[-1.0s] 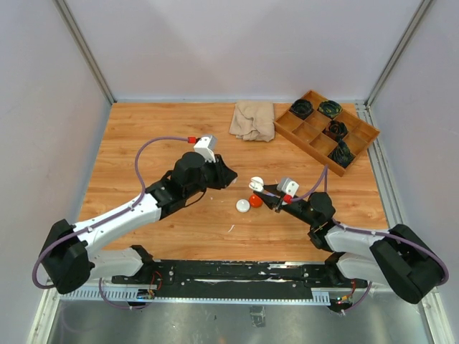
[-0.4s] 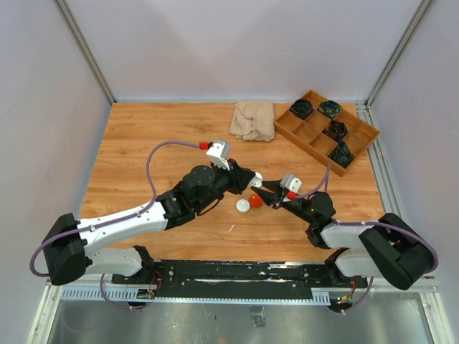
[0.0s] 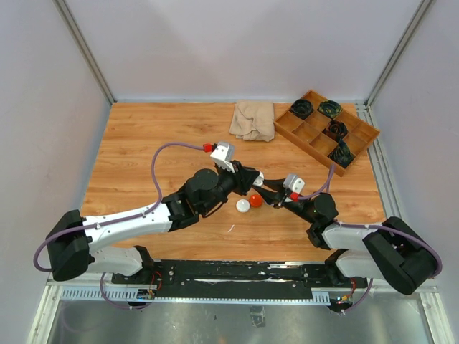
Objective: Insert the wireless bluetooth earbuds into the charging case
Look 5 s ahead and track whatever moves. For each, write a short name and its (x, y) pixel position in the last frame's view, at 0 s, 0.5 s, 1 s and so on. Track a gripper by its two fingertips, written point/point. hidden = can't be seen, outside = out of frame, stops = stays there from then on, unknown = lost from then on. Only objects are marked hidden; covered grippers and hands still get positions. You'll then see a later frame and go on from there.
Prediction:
white earbud charging case: (257, 179) (258, 178) (258, 178) (258, 178) (259, 178) (259, 177) (259, 177) (259, 177) (253, 180) (249, 182) (247, 187)
robot's left gripper: (255, 169)/(259, 171) (256, 172)/(259, 173) (255, 174)/(258, 176) (254, 175)/(261, 178) (253, 178)/(260, 180) (255, 182)/(264, 184) (258, 185)/(267, 188) (259, 183)/(271, 187) (235, 168)/(250, 174) (242, 176)/(252, 183) (248, 180)/(253, 188)
robot's right gripper: (252, 184)/(255, 179) (253, 184)/(256, 179) (253, 184)/(256, 179) (253, 185)/(257, 179) (254, 184)/(258, 179) (255, 183)/(258, 178) (255, 183)/(259, 178) (255, 184)/(258, 179) (252, 188)/(255, 182) (245, 190)/(247, 183) (242, 193)/(243, 187)

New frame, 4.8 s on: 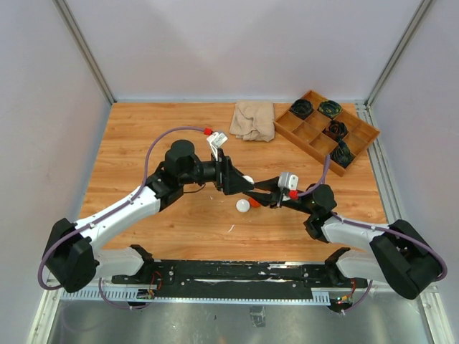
white earbud charging case: (247, 183) (246, 191) (272, 189) (281, 194) (279, 199) stops
robot's left gripper: (247, 179)/(254, 186) (246, 178)/(250, 187) (191, 166)/(213, 168) (154, 163)/(181, 161) (145, 165)/(172, 160) (140, 169)/(166, 164) (128, 178)/(153, 173) (132, 184)/(155, 178) (133, 184)/(156, 179) (135, 184)/(159, 180) (137, 183)/(160, 180)
robot's right gripper: (243, 191)/(245, 185) (243, 197)/(244, 191) (269, 186)/(272, 183) (282, 203)/(286, 203) (274, 202)/(282, 203) (283, 198)/(304, 198) (304, 192)/(329, 190) (312, 191)/(339, 192) stops

